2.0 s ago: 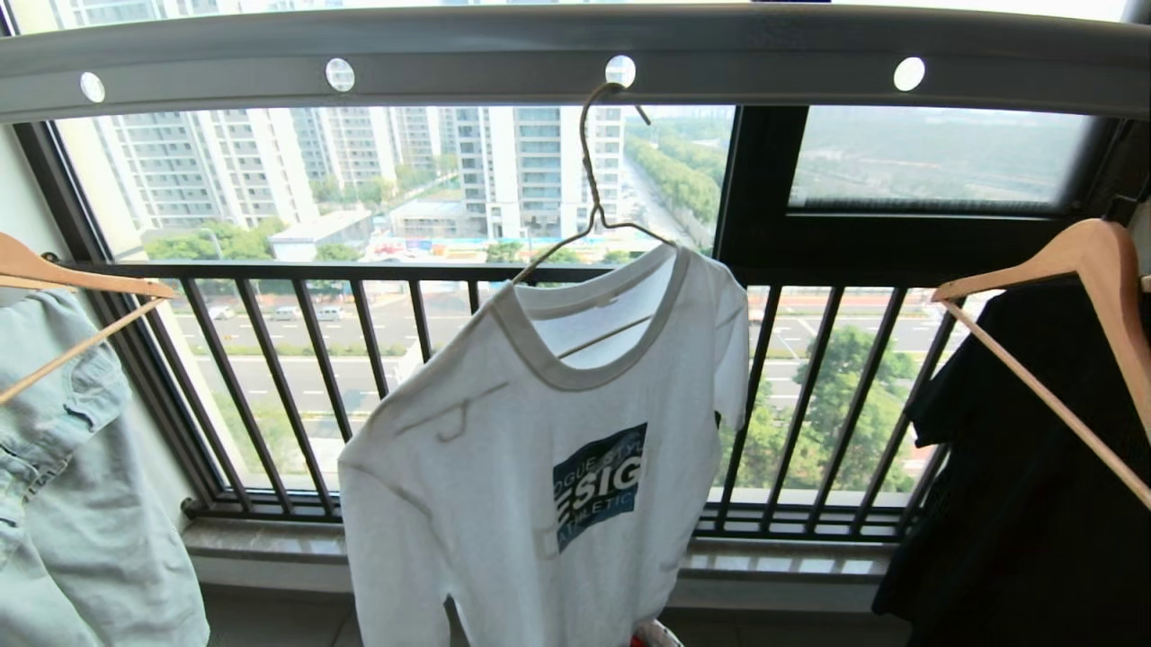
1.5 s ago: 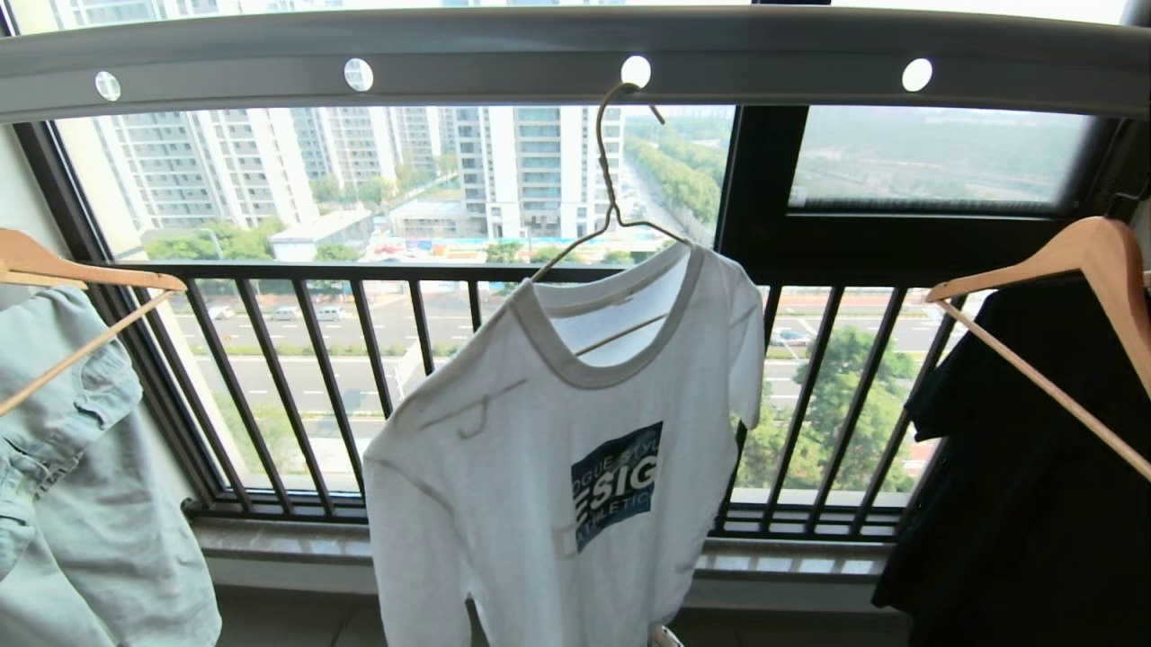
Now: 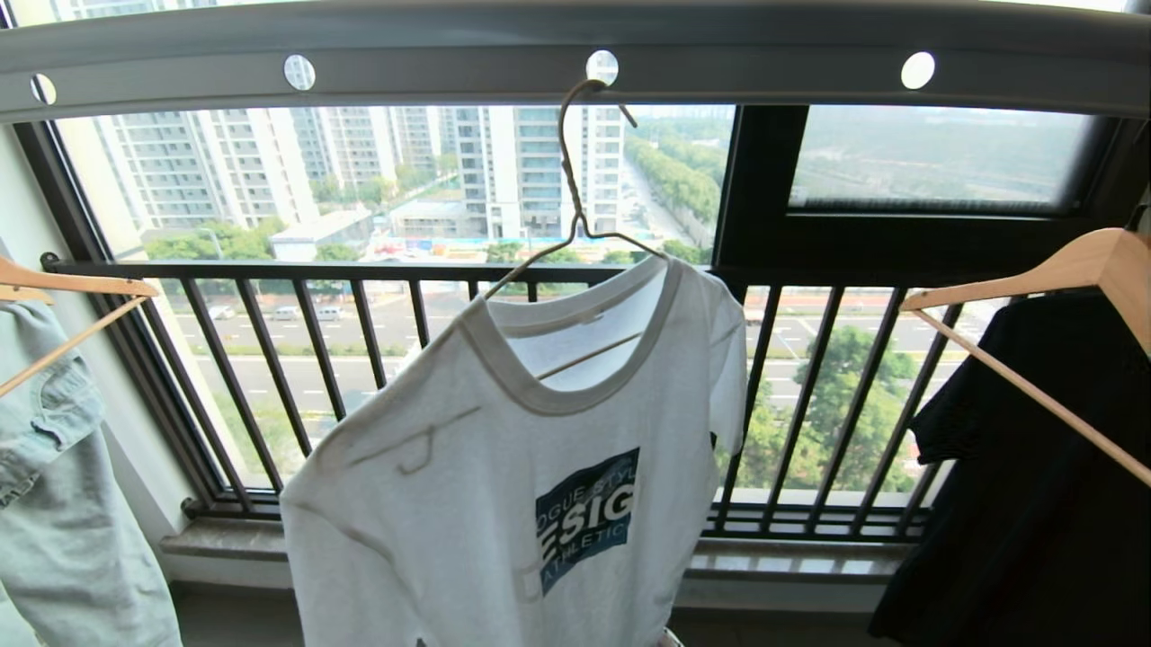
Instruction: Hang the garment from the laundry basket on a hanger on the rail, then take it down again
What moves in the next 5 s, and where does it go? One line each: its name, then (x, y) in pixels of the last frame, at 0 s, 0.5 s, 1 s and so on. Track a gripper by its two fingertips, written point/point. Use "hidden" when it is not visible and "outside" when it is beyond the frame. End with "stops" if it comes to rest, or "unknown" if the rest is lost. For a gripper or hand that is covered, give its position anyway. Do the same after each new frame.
white printed T-shirt: (522, 471) (537, 467) (551, 464) (559, 462) (571, 459) (599, 443) (558, 454) (521, 462) (483, 471) (435, 499) (460, 534)
thin wire hanger: (540, 293) (556, 285) (571, 279) (579, 279) (588, 278) (604, 276) (575, 281) (531, 300) (488, 320) (428, 374) (426, 457)
robot's left gripper: outside (315, 249)/(319, 252) (473, 206)/(541, 227) (539, 221)/(623, 254) (575, 216)/(661, 249) (595, 234)/(640, 251) (608, 233)/(614, 236) (593, 207)/(600, 209) (566, 189)/(573, 191) (468, 321)/(475, 325) (461, 399)/(467, 403)

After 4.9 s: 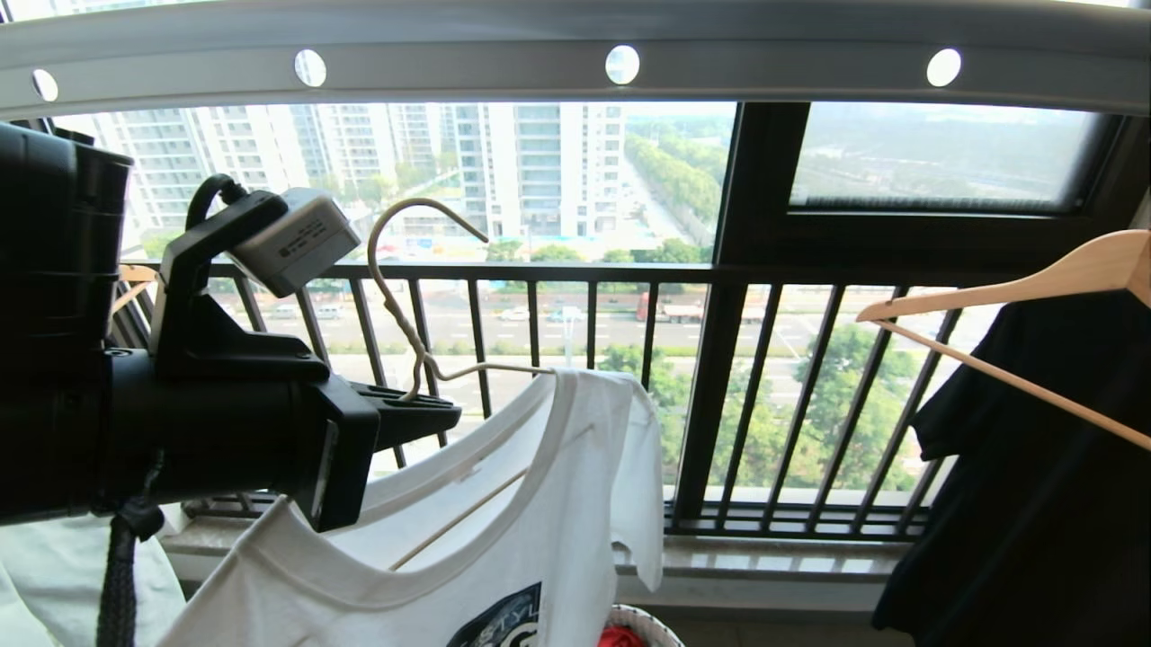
white printed T-shirt: (450, 536) (488, 530) (519, 523) (541, 516) (544, 513) (548, 509) (552, 505) (557, 500) (567, 505) (560, 504) (556, 501)
thin wire hanger: (414, 458) (461, 455) (500, 448) (526, 442) (530, 436) (534, 430) (538, 424) (542, 418) stops
robot's left gripper: (453, 402)/(459, 406) (488, 398)/(494, 401) (523, 410)/(528, 412) (535, 413)/(540, 416) (537, 403)/(542, 405) (544, 401)/(549, 403) (540, 375)/(546, 377) (552, 377)/(558, 378) (564, 385)/(570, 386) (560, 379)/(565, 380) (561, 376)/(567, 377)
robot's right gripper: outside outside outside outside outside (849, 316)/(851, 316) (673, 349)/(675, 349) (623, 388)/(669, 371) (586, 394)/(655, 370) (589, 399)/(665, 370) (601, 381)/(679, 356)

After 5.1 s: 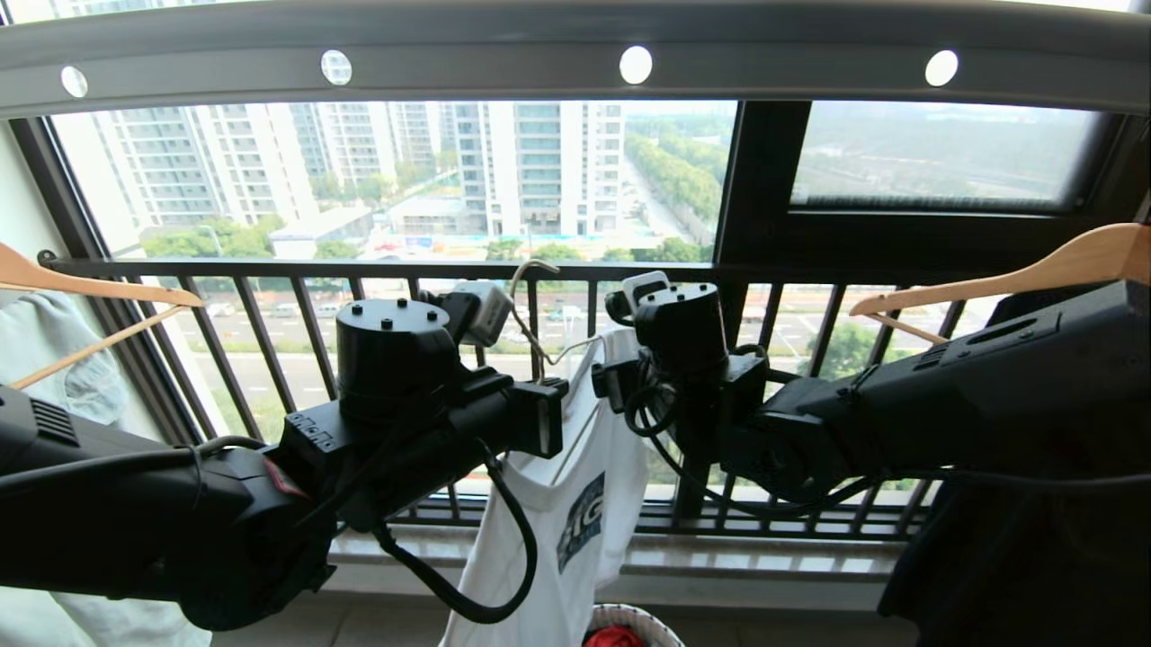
white printed T-shirt: (556, 500) (562, 497) (565, 496) (568, 496) (567, 496) (579, 492) (579, 489) (579, 492) (587, 488) (598, 485) (597, 491)
robot's right gripper: (599, 367)/(678, 345) (619, 344)/(671, 330) (649, 341)/(650, 340) (642, 343)/(644, 343) (627, 364)/(629, 363) (660, 327)/(662, 326) (682, 312)/(684, 312) (688, 320)/(690, 320) (700, 314)/(701, 314) (707, 300)/(709, 300) (695, 322)/(696, 322)

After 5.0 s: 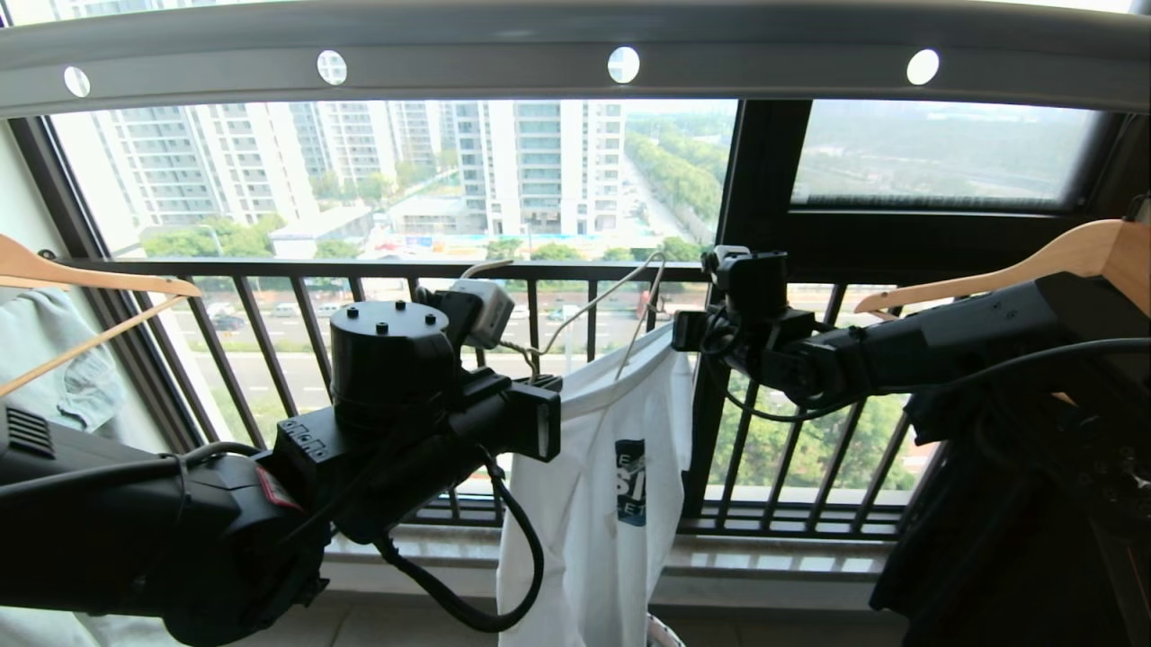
white printed T-shirt: (597, 491) (575, 529) (621, 524) (624, 541) (616, 562) (619, 575) (617, 577) (617, 580) (617, 582) (619, 582) (620, 605)
thin wire hanger: (554, 399) (549, 365) (535, 360) (524, 362) (505, 333) (491, 309) (489, 306) (489, 306) (489, 306) (486, 301) (476, 290)
robot's left gripper: (555, 375)/(561, 377) (545, 343)/(550, 343) (530, 328)/(535, 328) (521, 340)/(527, 341) (501, 311)/(507, 311) (489, 292)/(495, 292) (488, 290)/(494, 291) (488, 290)/(494, 290) (488, 290)/(494, 290) (483, 285)/(489, 285) (473, 271)/(479, 271)
robot's right gripper: (695, 322)/(696, 322) (637, 372)/(638, 372) (620, 371)/(622, 370) (628, 397)/(630, 396) (628, 436)/(629, 435) (634, 461)/(635, 460) (633, 457)/(636, 454) (619, 476)/(653, 453) (617, 495)/(663, 461) (626, 502)/(672, 458) (643, 518)/(681, 463)

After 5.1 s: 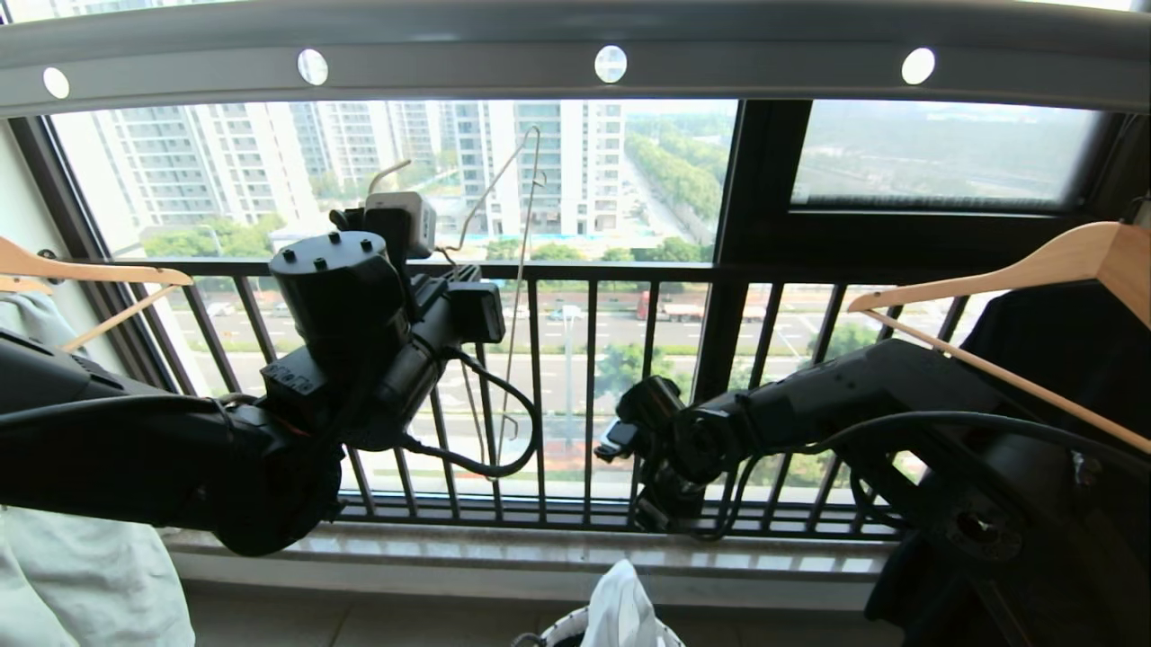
thin wire hanger: (473, 288) (463, 280) (469, 299) (489, 323) (517, 346) (524, 365) (517, 380) (506, 363) (510, 340) (518, 315) (526, 288)
robot's left gripper: (471, 267)/(477, 267) (460, 256)/(467, 256) (468, 277)/(474, 277) (490, 297)/(496, 297) (507, 308)/(513, 308) (521, 340)/(528, 341) (529, 333)/(536, 335) (565, 323)/(573, 327) (589, 290)/(597, 294) (610, 255)/(618, 258) (583, 249)/(591, 252)
robot's right gripper: (647, 521)/(683, 465) (652, 519)/(691, 463) (679, 523)/(703, 502) (702, 456)/(703, 456) (688, 406)/(689, 406) (690, 399)/(691, 398) (696, 396)/(698, 396) (703, 395)/(704, 395) (710, 399)/(712, 398) stops

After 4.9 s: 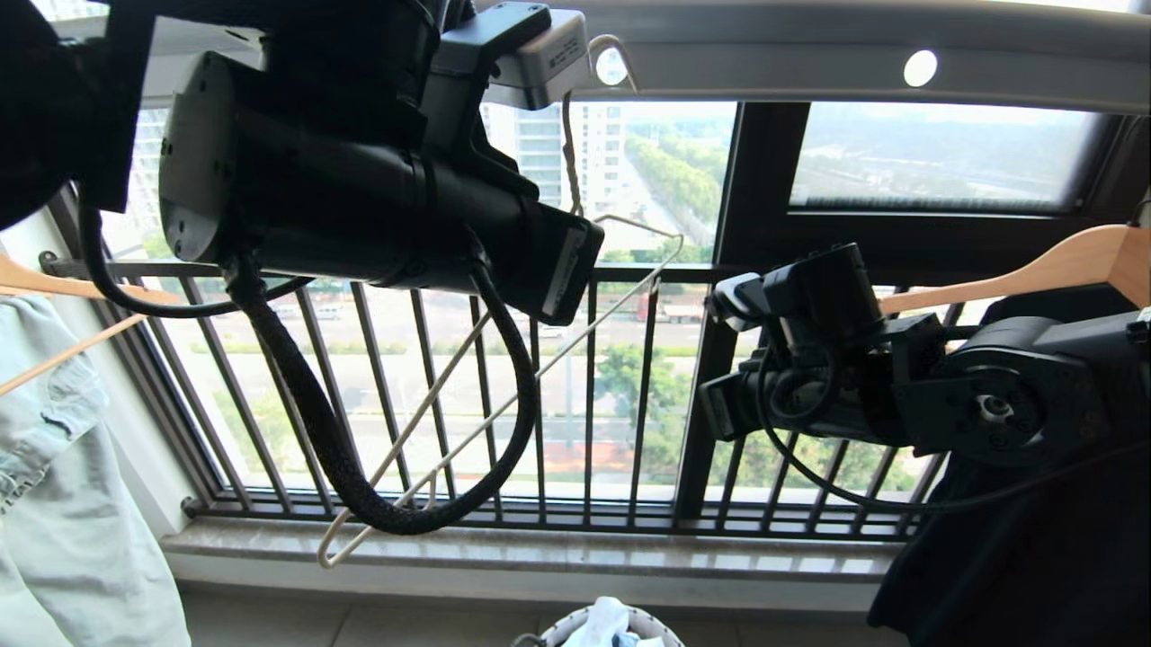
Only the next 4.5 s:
thin wire hanger: (525, 293) (530, 261) (525, 275) (545, 247) (554, 255) (548, 251) (540, 252) (531, 256) (538, 268) (545, 274)
robot's left gripper: (584, 256)/(592, 259) (579, 224)/(587, 227) (572, 238)/(579, 240) (585, 215)/(592, 217) (593, 221)/(601, 223) (589, 217)/(596, 219) (577, 217)/(584, 220) (565, 218)/(572, 221) (571, 235)/(578, 238) (576, 245)/(582, 248)

